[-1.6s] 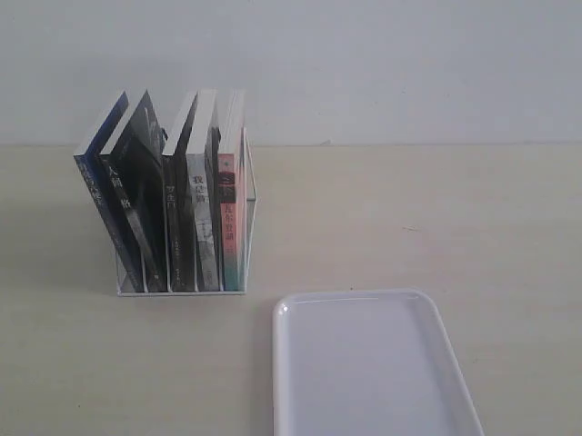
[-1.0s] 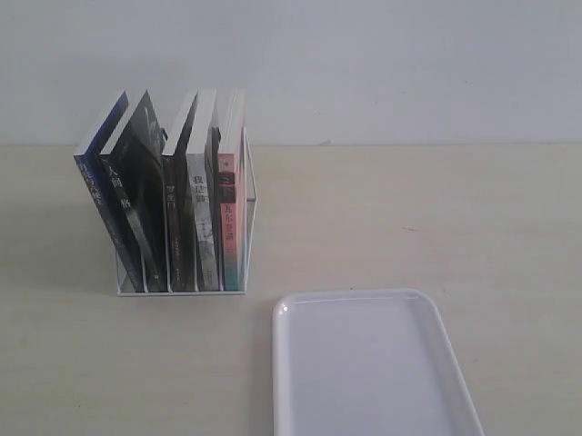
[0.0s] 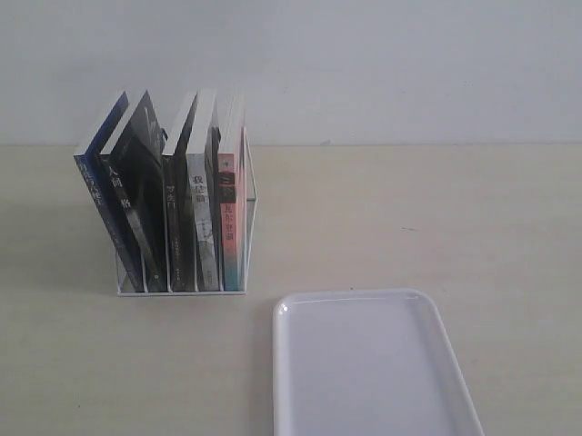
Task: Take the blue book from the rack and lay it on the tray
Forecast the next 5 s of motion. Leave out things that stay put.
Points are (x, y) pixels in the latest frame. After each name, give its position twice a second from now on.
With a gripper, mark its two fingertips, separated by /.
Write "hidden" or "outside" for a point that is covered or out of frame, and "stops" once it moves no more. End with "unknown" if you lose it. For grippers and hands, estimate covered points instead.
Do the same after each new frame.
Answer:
pink and teal book: (233, 189) (233, 189) (233, 189) (233, 189) (233, 189) (231, 189) (233, 189) (236, 187) (240, 174) (238, 145) (237, 158)
robot's right gripper: outside (449, 211)/(449, 211) (319, 250)/(320, 250) (326, 127)/(329, 126) (214, 106)/(251, 105) (208, 121)/(243, 120) (206, 124)/(241, 124) (213, 140)/(231, 140) (211, 122)/(230, 122) (213, 83)/(233, 84) (215, 110)/(233, 110)

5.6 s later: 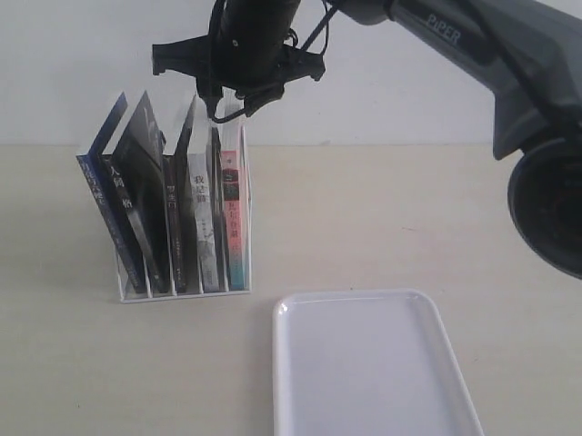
dark brown book: (181, 192) (181, 192) (181, 192) (181, 192) (181, 192) (181, 192) (180, 191) (181, 189) (181, 189) (180, 189) (178, 180)
robot's right gripper: (200, 111)/(239, 112) (190, 62)/(233, 65) (136, 66)/(184, 71) (139, 103)/(183, 106) (144, 107)/(188, 112) (148, 105)/(192, 107) (130, 111)/(174, 114) (128, 111)/(172, 114) (138, 115)/(182, 116) (139, 115)/(183, 117) (141, 129)/(181, 130)

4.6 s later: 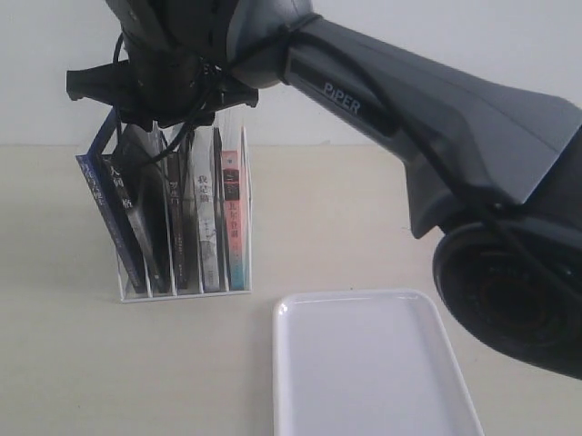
dark brown book: (180, 189) (178, 178) (176, 167) (174, 155) (179, 169) (183, 183) (186, 192) stops
black book with white lettering: (142, 189) (142, 189) (142, 189) (142, 189) (142, 189) (142, 189) (142, 189) (142, 189) (142, 189) (149, 189) (157, 189)
robot's right gripper: (140, 121)/(183, 123) (147, 131)/(176, 132) (159, 134)/(170, 134) (152, 84)/(165, 85) (159, 117)/(172, 117) (128, 96)/(170, 92) (47, 60)/(97, 61) (42, 105)/(88, 103) (43, 116)/(88, 114) (63, 135)/(107, 132) (70, 142)/(113, 139)

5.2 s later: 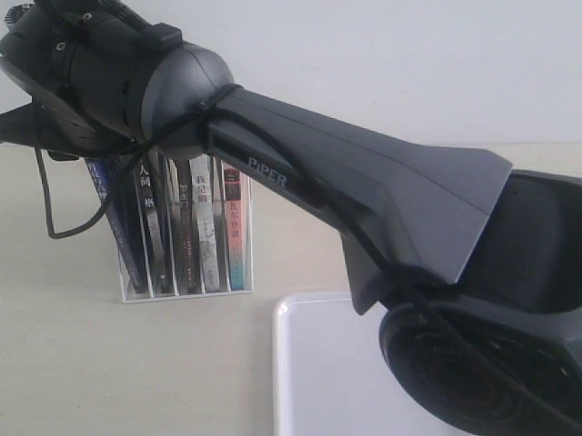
blue book with orange moon: (123, 188) (130, 188) (123, 139) (116, 90) (137, 31) (198, 7) (355, 55) (388, 155) (377, 215) (360, 244) (344, 260)
robot's right gripper: (70, 145)/(112, 141) (84, 144)/(102, 142) (90, 143)/(104, 142) (77, 23)/(93, 22) outside outside outside (401, 134)/(406, 114) (361, 209)/(364, 192) (352, 218)/(354, 204) (353, 226)/(355, 213)

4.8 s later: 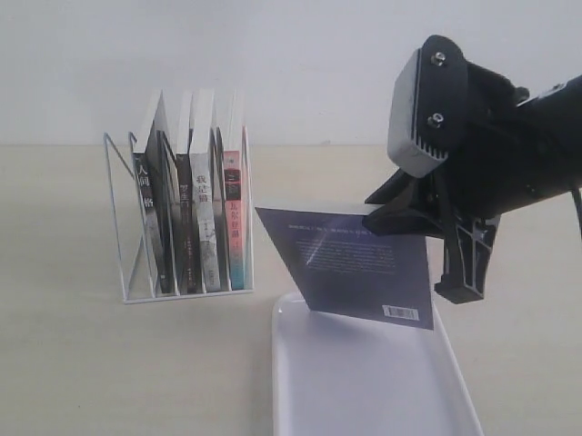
blue book with orange moon: (350, 262) (336, 257) (340, 255) (335, 273) (329, 365) stops
white plastic tray: (368, 371) (351, 363) (333, 358) stops
robot's right gripper: (361, 221)/(363, 208) (351, 233)/(351, 219) (374, 253)/(373, 240) (372, 286)/(371, 252) (345, 269)/(352, 216) (369, 158)/(371, 158) (369, 158)/(370, 158) (369, 155)/(371, 155) (412, 246)/(414, 246) outside outside

